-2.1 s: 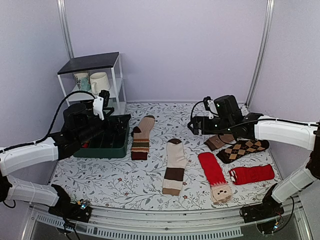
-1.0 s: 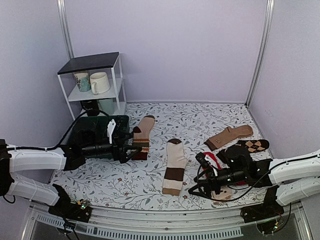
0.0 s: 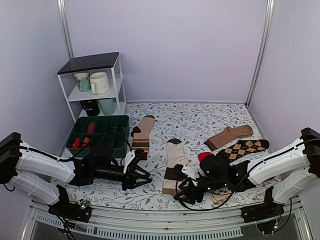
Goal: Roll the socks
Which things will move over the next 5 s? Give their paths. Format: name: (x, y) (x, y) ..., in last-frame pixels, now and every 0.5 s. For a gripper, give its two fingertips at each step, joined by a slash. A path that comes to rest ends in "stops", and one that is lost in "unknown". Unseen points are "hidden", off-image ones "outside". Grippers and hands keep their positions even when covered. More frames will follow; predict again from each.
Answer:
robot's left gripper: (150, 175)/(151, 181) (149, 174)/(152, 185) (149, 175)/(152, 185) (149, 175)/(152, 186) (149, 176)/(152, 186) (157, 175)/(157, 185) (160, 182)/(159, 192) (163, 186)/(162, 196) (164, 187)/(163, 197) (164, 189)/(164, 198) (163, 188)/(163, 200)
robot's right gripper: (174, 198)/(179, 188) (171, 201)/(175, 190) (171, 199)/(177, 187) (170, 200)/(175, 189) (171, 193)/(173, 190) (171, 194)/(172, 193) (174, 194)/(174, 194) (173, 195)/(173, 195) stops

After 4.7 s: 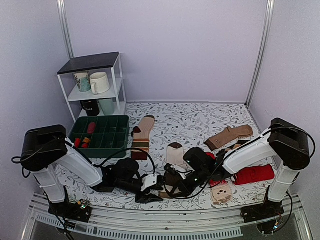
robot's left gripper: (163, 190)/(162, 200) (163, 189)/(163, 199) (163, 192)/(163, 202) (166, 195)/(166, 195) (163, 197)/(163, 198) (161, 196)/(161, 196) (161, 196)/(161, 196) (162, 196)/(162, 196) (161, 192)/(161, 195) (156, 177)/(157, 186) (165, 184)/(164, 194)
robot's right gripper: (172, 196)/(172, 196) (171, 197)/(171, 197) (171, 198)/(172, 197) (171, 198)/(172, 197) (183, 192)/(189, 186) (176, 197)/(181, 184) (167, 201)/(171, 188) (165, 204)/(169, 192) (169, 195)/(169, 195) (174, 192)/(175, 192) (174, 193)/(174, 193)

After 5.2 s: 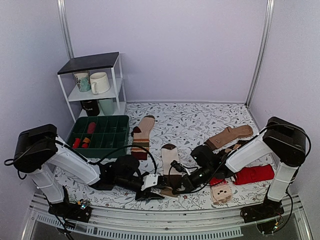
robot's left gripper: (165, 189)/(164, 198) (165, 188)/(164, 197) (166, 187)/(166, 195) (163, 190)/(163, 196) (165, 192)/(164, 200) (166, 192)/(165, 200) (163, 188)/(163, 197) (164, 189)/(164, 197) (167, 191)/(167, 192) (165, 193)/(165, 194) (163, 193)/(163, 194)
robot's right gripper: (174, 193)/(175, 193) (174, 193)/(175, 193) (174, 193)/(175, 193) (174, 193)/(175, 193) (174, 193)/(175, 193) (174, 194)/(175, 194) (174, 194)/(175, 194) (174, 194)/(175, 194) (174, 194)/(175, 194) (182, 188)/(187, 185) (178, 197)/(180, 186)

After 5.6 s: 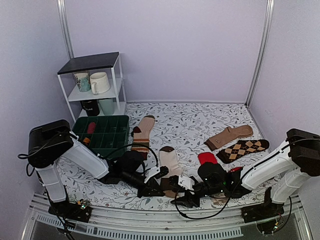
robot's left gripper: (163, 193)/(163, 194) (163, 193)/(163, 194) (156, 186)/(156, 191) (159, 183)/(159, 190) (162, 188)/(162, 195) (164, 191)/(164, 192) (165, 193)/(165, 193) (164, 192)/(164, 193) (163, 192)/(163, 193) (163, 192)/(163, 192) (156, 184)/(157, 188)
robot's right gripper: (171, 203)/(172, 191) (172, 200)/(174, 194) (173, 193)/(173, 193) (173, 193)/(173, 193) (174, 193)/(174, 193) (174, 193)/(174, 193) (178, 190)/(180, 187) (177, 194)/(180, 185) (171, 197)/(174, 187) (172, 198)/(173, 193) (174, 194)/(174, 193)

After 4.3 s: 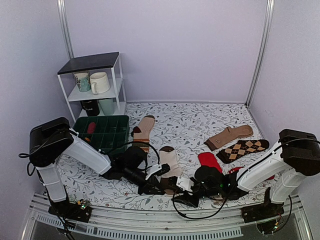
robot's left gripper: (163, 192)/(163, 192) (160, 188)/(161, 191) (158, 175)/(159, 182) (163, 183)/(162, 192) (164, 188)/(163, 195) (165, 192)/(165, 192) (163, 194)/(163, 194) (160, 194)/(160, 194) (160, 194)/(160, 194) (161, 194)/(161, 194) (155, 179)/(156, 185)
robot's right gripper: (172, 200)/(174, 192) (173, 194)/(173, 193) (174, 194)/(174, 194) (174, 194)/(174, 194) (174, 194)/(174, 194) (174, 194)/(175, 194) (184, 190)/(188, 184) (174, 198)/(177, 187) (169, 200)/(171, 191) (170, 200)/(171, 197) (171, 196)/(172, 195)

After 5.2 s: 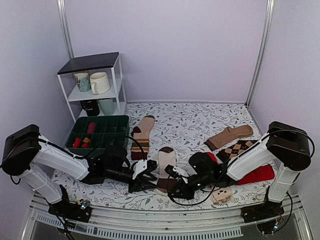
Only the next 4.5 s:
robot's left gripper: (156, 180)/(157, 187) (158, 186)/(158, 194) (161, 185)/(161, 193) (163, 191)/(163, 192) (162, 193)/(162, 194) (161, 192)/(161, 193) (161, 192)/(161, 193) (155, 185)/(156, 189) (160, 179)/(160, 186) (160, 186)/(159, 194)
robot's right gripper: (170, 195)/(170, 194) (172, 194)/(172, 194) (172, 195)/(173, 194) (172, 195)/(172, 194) (177, 193)/(180, 190) (170, 199)/(173, 188) (168, 198)/(170, 191) (169, 193)/(170, 192) stops

